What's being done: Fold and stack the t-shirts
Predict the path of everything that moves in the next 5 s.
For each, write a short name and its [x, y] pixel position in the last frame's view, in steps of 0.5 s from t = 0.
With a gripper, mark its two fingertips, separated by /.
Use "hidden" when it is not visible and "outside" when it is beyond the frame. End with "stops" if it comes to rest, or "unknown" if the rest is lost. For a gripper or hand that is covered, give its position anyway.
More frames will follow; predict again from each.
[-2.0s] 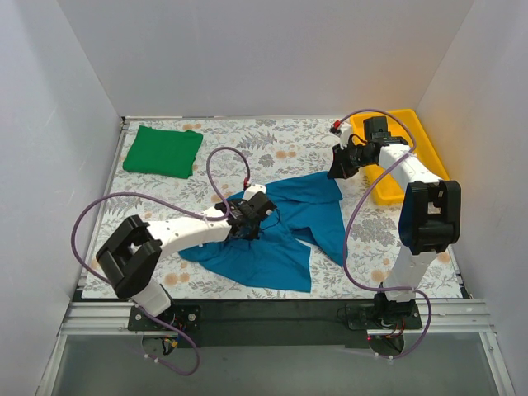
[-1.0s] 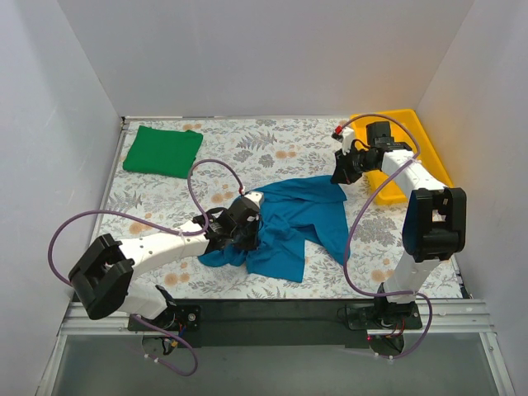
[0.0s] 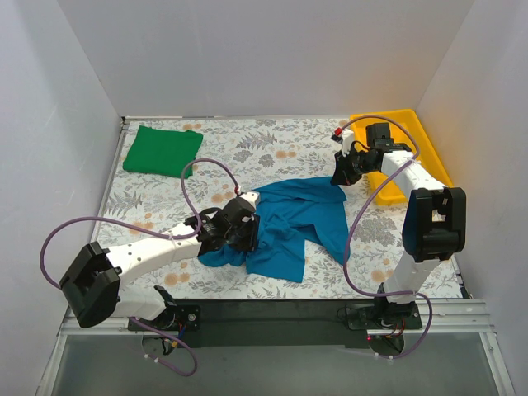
teal t-shirt: [286, 227] [286, 227] [285, 226] [284, 227] [284, 227] [284, 226] [282, 217] [266, 185] [274, 150] [312, 199] [254, 224]
robot's left gripper: [249, 243]/[257, 245] [248, 247]/[249, 248] [243, 218]/[245, 218] [234, 214]/[236, 214] [234, 214]/[236, 214] [233, 213]/[235, 213] [226, 189]/[228, 190] [164, 126]/[166, 126] [84, 98]/[86, 99] [182, 93]/[185, 93] [196, 166]/[197, 165]
robot's right gripper: [332, 182]/[332, 182] [332, 182]/[332, 182] [332, 184]/[336, 180] [335, 186]/[341, 182] [339, 197]/[345, 193] [342, 196]/[343, 195] [345, 170]/[345, 170] [388, 93]/[388, 93] [497, 43]/[497, 43] [412, 67]/[412, 67] [324, 152]/[324, 152]

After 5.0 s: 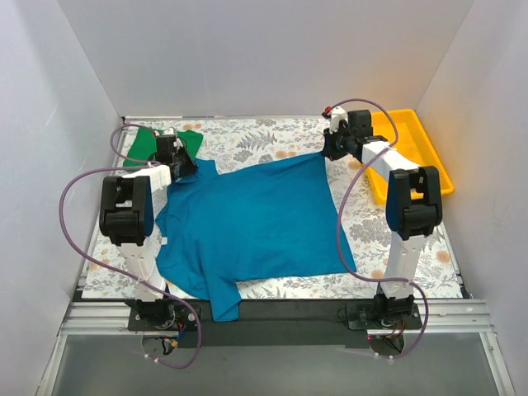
teal t-shirt: [250, 225] [262, 215] [266, 209] stops
robot's left gripper: [197, 166]/[198, 165] [199, 147]/[201, 146] [194, 128]/[201, 124] [173, 139]/[192, 130] [192, 217]/[206, 202] [199, 242]/[211, 226] [204, 259]/[219, 248] [204, 271]/[221, 263] [206, 280]/[219, 275] [209, 283]/[219, 280] [215, 283]/[217, 282]
robot's right gripper: [324, 151]/[324, 151] [340, 136]/[340, 136] [339, 131]/[343, 130] [325, 156]/[342, 138] [328, 239]/[331, 214] [333, 241]/[338, 219] [338, 246]/[339, 225] [340, 251]/[340, 232] [341, 251]/[340, 233] [341, 254]/[340, 236] [344, 256]/[342, 239]

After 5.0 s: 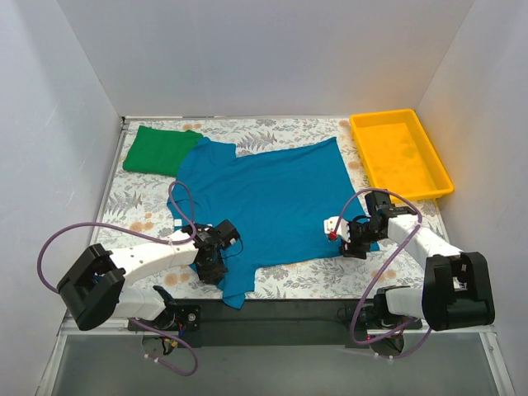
teal t-shirt: [266, 211] [266, 211] [268, 214] [274, 221] [282, 232] [285, 241] [285, 244] stops
robot's left gripper: [215, 283]/[217, 283] [217, 288]/[219, 287] [216, 289]/[218, 288] [219, 291]/[221, 290] [221, 300]/[222, 299] [222, 305]/[224, 304] [217, 312]/[219, 312] [218, 312]/[223, 311] [218, 258]/[249, 257] [196, 171]/[223, 164] [203, 162]/[213, 158]
robot's right gripper: [344, 256]/[342, 239] [343, 255]/[340, 238] [340, 250]/[340, 247] [352, 261]/[352, 261] [360, 275]/[360, 275] [363, 283]/[363, 283] [364, 281]/[364, 281] [362, 272]/[360, 268] [345, 240]/[345, 221] [340, 202]/[346, 192] [337, 210]/[341, 200]

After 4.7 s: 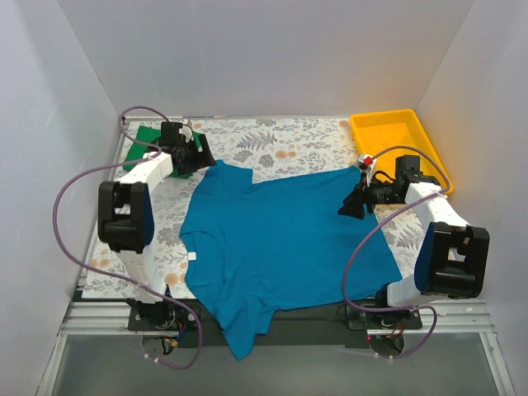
robot's left gripper: [197, 170]/[216, 164] [207, 162]/[215, 158] [212, 165]/[219, 163] [218, 166]/[219, 165] [209, 148]/[210, 147] [209, 160]/[211, 159] [209, 155]/[211, 155] [200, 163]/[210, 159] [202, 161]/[210, 157] [207, 164]/[209, 164] [197, 156]/[199, 156]
robot's right gripper: [338, 211]/[343, 201] [337, 210]/[341, 200] [338, 209]/[343, 200] [339, 209]/[344, 199] [340, 208]/[345, 199] [341, 207]/[346, 199] [341, 207]/[346, 198] [341, 207]/[346, 199] [341, 208]/[346, 200] [341, 209]/[346, 201] [348, 180]/[354, 174]

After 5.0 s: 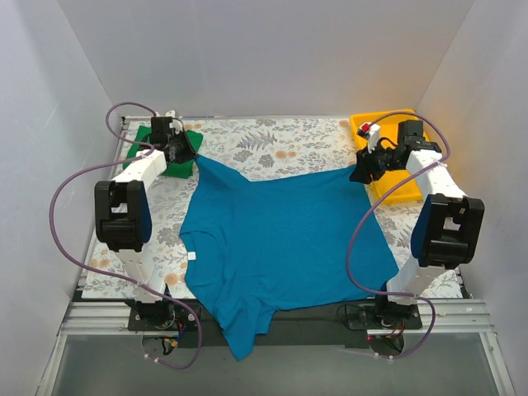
teal t-shirt: [283, 246] [273, 242] [269, 240] [269, 240] [269, 239] [270, 237] [271, 237] [273, 242] [274, 246] [275, 248] [276, 250]
robot's left gripper: [196, 155]/[197, 155] [180, 153]/[181, 152] [183, 153]/[185, 152] [184, 153]/[185, 152] [185, 151]/[186, 150] [185, 147]/[186, 146] [184, 145]/[186, 144] [189, 163]/[190, 163] [192, 176]/[193, 176] [197, 192]/[198, 192] [199, 200]/[200, 199]
robot's right gripper: [349, 179]/[355, 173] [339, 164]/[346, 159] [326, 155]/[337, 152] [328, 154]/[334, 153] [329, 153]/[329, 153] [338, 137]/[338, 137] [343, 157]/[343, 157] [347, 157]/[347, 157] [351, 164]/[351, 164] stops

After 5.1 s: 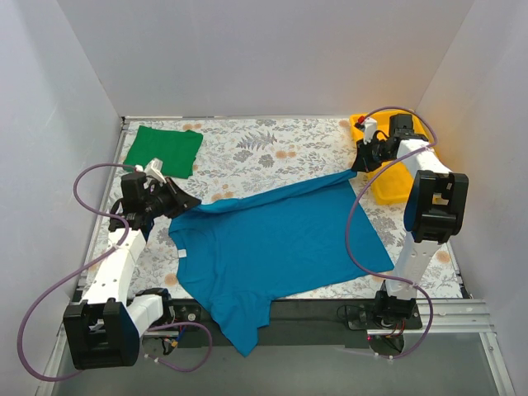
robot's left gripper: [199, 201]/[200, 200] [204, 210]/[205, 209] [211, 222]/[212, 221] [217, 234]/[218, 233] [215, 238]/[226, 232] [214, 224]/[227, 218] [215, 215]/[228, 211] [216, 213]/[229, 209] [218, 213]/[231, 210] stops
robot's right gripper: [353, 168]/[353, 168] [352, 169]/[358, 165] [343, 192]/[349, 187] [341, 197]/[347, 192] [341, 197]/[346, 192] [340, 214]/[345, 208] stops

